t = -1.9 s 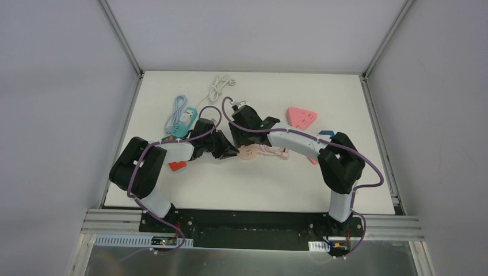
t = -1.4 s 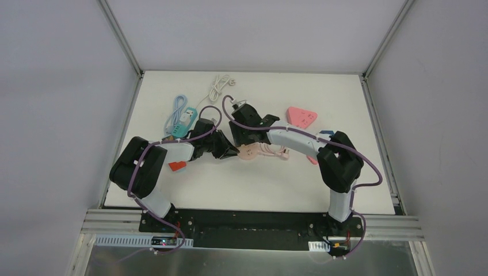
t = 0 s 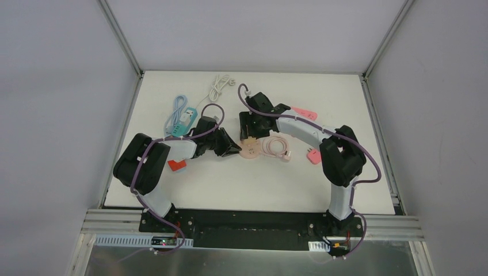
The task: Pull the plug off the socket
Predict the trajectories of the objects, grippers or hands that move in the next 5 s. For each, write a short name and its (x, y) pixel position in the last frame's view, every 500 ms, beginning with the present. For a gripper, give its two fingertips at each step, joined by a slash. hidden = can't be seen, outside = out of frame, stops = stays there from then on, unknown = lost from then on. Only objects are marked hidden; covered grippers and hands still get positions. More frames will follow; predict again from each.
tan cube plug: (250, 138) (249, 138) (249, 138) (248, 137) hidden hidden (273, 123) stops
robot's left gripper: (237, 152)/(239, 150) (236, 153)/(238, 151) (236, 153)/(238, 151) (236, 152)/(238, 151) (236, 151)/(238, 150) (228, 154)/(239, 148) (216, 150)/(231, 143) (186, 145)/(204, 137) (155, 150)/(174, 138) (148, 158)/(165, 144) (144, 159)/(161, 146)
robot's right gripper: (241, 138)/(253, 137) (238, 139)/(251, 136) (238, 140)/(250, 136) (235, 139)/(248, 136) (239, 131)/(252, 130) (262, 123)/(275, 126) (268, 121)/(278, 127) (266, 121)/(281, 129) (243, 123)/(258, 127) (194, 150)/(206, 153) (180, 151)/(187, 154)

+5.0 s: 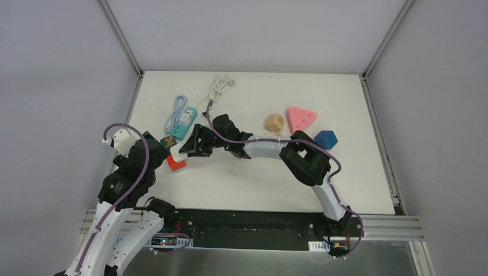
white plug adapter: (178, 152) (178, 152) (199, 155) (203, 156) (207, 158) (207, 158) (209, 156) (210, 155) (210, 154) (209, 154) (210, 146)
red cube plug: (176, 162) (176, 162) (197, 164) (201, 165) (205, 167) (206, 167) (207, 166) stops
dark green cube plug: (169, 143) (169, 143) (187, 148) (191, 149) (194, 150) stops
light blue power strip: (173, 154) (173, 154) (192, 157) (196, 158) (200, 159) stops
teal power strip: (185, 123) (185, 123) (192, 126) (194, 127) stops
robot's left gripper: (144, 159)/(161, 146) (144, 160)/(161, 146) (159, 159)/(176, 147) (182, 163)/(199, 153) (183, 163)/(196, 155) (189, 162)/(199, 156) (198, 163)/(200, 162) stops
robot's right gripper: (180, 151)/(187, 154) (182, 155)/(183, 155) (203, 156)/(205, 156) (212, 160)/(220, 158) (203, 160)/(211, 157) (204, 158)/(206, 157) (205, 156)/(208, 155) (207, 155)/(209, 155) (207, 153)/(210, 153) (207, 153)/(209, 153) (203, 144)/(205, 144)

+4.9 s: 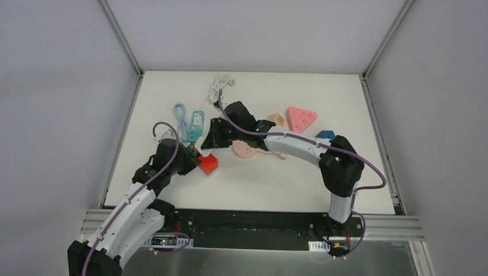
white plug adapter: (204, 146) (255, 146) (284, 167) (291, 171) stops
robot's left gripper: (198, 163)/(199, 162) (194, 162)/(203, 158) (189, 157)/(202, 151) (185, 163)/(200, 155) (181, 162)/(196, 154) (170, 163)/(186, 154) (160, 165)/(176, 154) (155, 166)/(171, 154) (167, 168)/(183, 157) (168, 166)/(184, 155) (172, 166)/(188, 156)
robot's right gripper: (202, 146)/(204, 146) (251, 138)/(253, 139) (282, 167)/(284, 168) (286, 168)/(300, 176) (272, 159)/(286, 165) (214, 159)/(232, 157) (202, 160)/(219, 155) (199, 155)/(207, 152) (209, 156)/(216, 153) (201, 169)/(217, 159) (202, 167)/(214, 160)

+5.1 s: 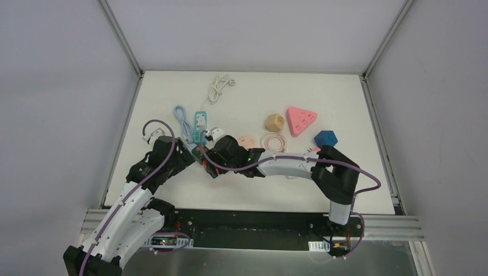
red cube plug: (213, 167) (216, 168) (216, 168) (216, 168) (216, 167) (216, 167) (216, 168) (216, 168) (215, 167) (226, 155) (256, 159)
robot's left gripper: (179, 166)/(194, 156) (192, 162)/(205, 153) (196, 160)/(202, 155) (197, 161)/(201, 156) (196, 160)/(200, 156) (196, 160)/(200, 156) (194, 161)/(199, 157) (195, 160)/(199, 156) (194, 159)/(198, 156) (192, 161)/(198, 156) (183, 161)/(200, 149)
robot's right gripper: (207, 169)/(219, 162) (211, 172)/(224, 162) (210, 171)/(221, 162) (209, 173)/(220, 163) (209, 173)/(220, 163) (211, 171)/(222, 163) (211, 171)/(221, 163) (212, 170)/(222, 161) (210, 169)/(220, 160) (218, 153)/(230, 147) (252, 162)/(263, 163)

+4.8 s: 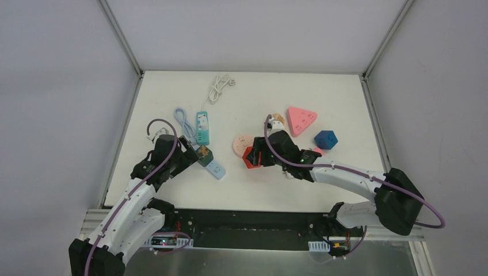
red cube plug: (253, 157) (262, 164) (272, 169) (277, 171) stops
robot's left gripper: (185, 165)/(200, 154) (180, 166)/(197, 155) (177, 167)/(195, 155) (172, 166)/(191, 154) (177, 164)/(193, 151) (182, 163)/(194, 147) (186, 163)/(196, 147) (193, 161)/(199, 151) (195, 160)/(198, 155) stops
robot's right gripper: (247, 157)/(259, 156) (257, 162)/(270, 165) (263, 160)/(281, 166) (251, 152)/(269, 153) (199, 156)/(216, 148) (197, 159)/(209, 149) (198, 160)/(207, 151) (201, 161)/(210, 152) (198, 160)/(209, 150) (200, 160)/(210, 151) (201, 157)/(210, 150)

